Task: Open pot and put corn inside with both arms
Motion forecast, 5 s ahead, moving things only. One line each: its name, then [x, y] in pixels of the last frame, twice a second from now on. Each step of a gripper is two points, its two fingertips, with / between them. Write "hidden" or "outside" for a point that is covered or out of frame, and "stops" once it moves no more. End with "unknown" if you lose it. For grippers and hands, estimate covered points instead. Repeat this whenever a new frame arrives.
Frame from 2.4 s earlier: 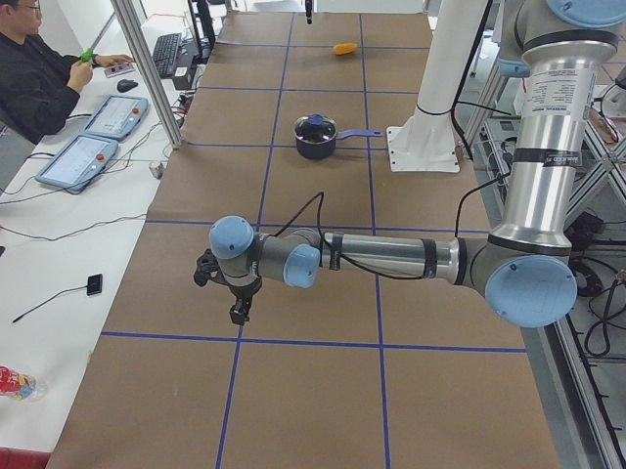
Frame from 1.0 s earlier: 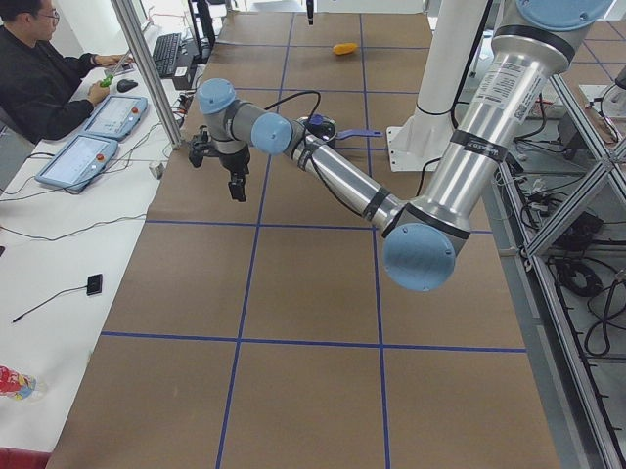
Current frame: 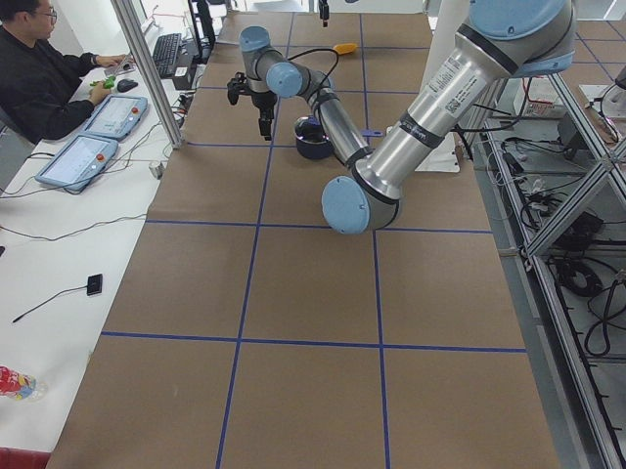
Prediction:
robot's left gripper: [273, 135]/[276, 116] [288, 119]/[292, 102] [298, 119]/[303, 103] [310, 121]/[314, 106] [311, 123]/[315, 107] [312, 124]/[316, 108] [312, 124]/[316, 108] [312, 124]/[316, 108] [312, 125]/[316, 109] stops
robot's right gripper: [328, 27]/[325, 19] [335, 33]/[330, 25] [338, 40]/[332, 33] [340, 43]/[333, 37] [341, 46]/[334, 39] [345, 50]/[338, 43] [348, 49]/[341, 43] [348, 50]/[343, 45] [346, 50]/[342, 47] [342, 52]/[338, 49] [339, 53]/[335, 50]

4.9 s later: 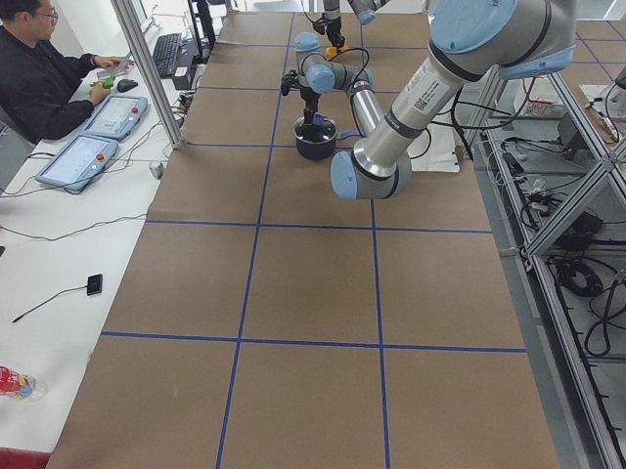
glass lid with blue knob: [315, 127] [315, 128] [316, 128] [317, 129] [307, 135] [297, 141] [285, 156] [272, 178] [269, 200] [272, 221] [276, 242]
yellow corn cob: [337, 51] [335, 51] [333, 52] [326, 53] [317, 60] [309, 67] [310, 84] [319, 109] [321, 123] [320, 131] [318, 139]
robot's left gripper: [311, 128]/[315, 113] [311, 130]/[315, 116] [312, 129]/[316, 118] [313, 129]/[317, 118] [309, 129]/[312, 117] [296, 136]/[300, 124] [279, 153]/[284, 140] [265, 175]/[272, 162] [258, 201]/[267, 188] [258, 212]/[267, 198] [266, 241]/[275, 226]
robot's right gripper: [339, 53]/[336, 50] [338, 54]/[334, 51] [336, 54]/[332, 52] [328, 55]/[324, 52] [316, 57]/[312, 54] [305, 64]/[301, 62] [310, 85]/[307, 82] [321, 113]/[318, 109] [323, 126]/[320, 122] [324, 125]/[318, 116] [311, 114]/[305, 106]

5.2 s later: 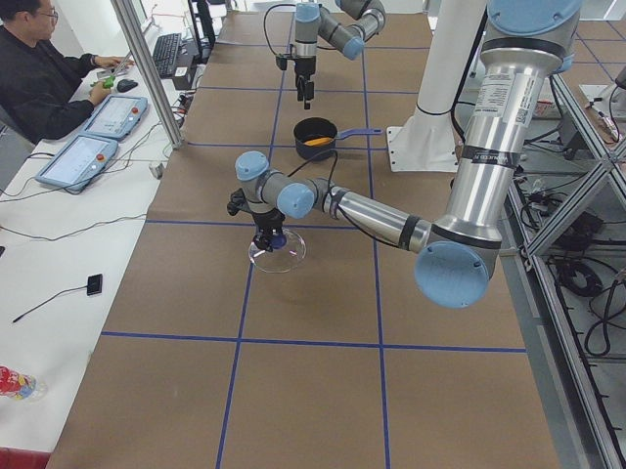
glass lid with blue knob: [277, 249] [280, 253] [283, 257] [284, 260] [284, 262] stops
robot's left gripper: [270, 249]/[279, 234] [275, 262]/[283, 246] [279, 260]/[287, 244] [278, 263]/[285, 246] [276, 265]/[284, 249] [274, 264]/[284, 245] [266, 254]/[279, 231] [246, 254]/[260, 230] [240, 272]/[256, 247] [237, 289]/[254, 262] [237, 301]/[254, 273]
robot's right gripper: [307, 110]/[301, 102] [304, 108]/[297, 100] [304, 108]/[297, 100] [304, 108]/[298, 100] [304, 108]/[297, 100] [304, 108]/[297, 100] [298, 103]/[293, 95] [286, 82]/[281, 75] [282, 65]/[279, 57] [291, 45]/[291, 36] [299, 25]/[299, 16]

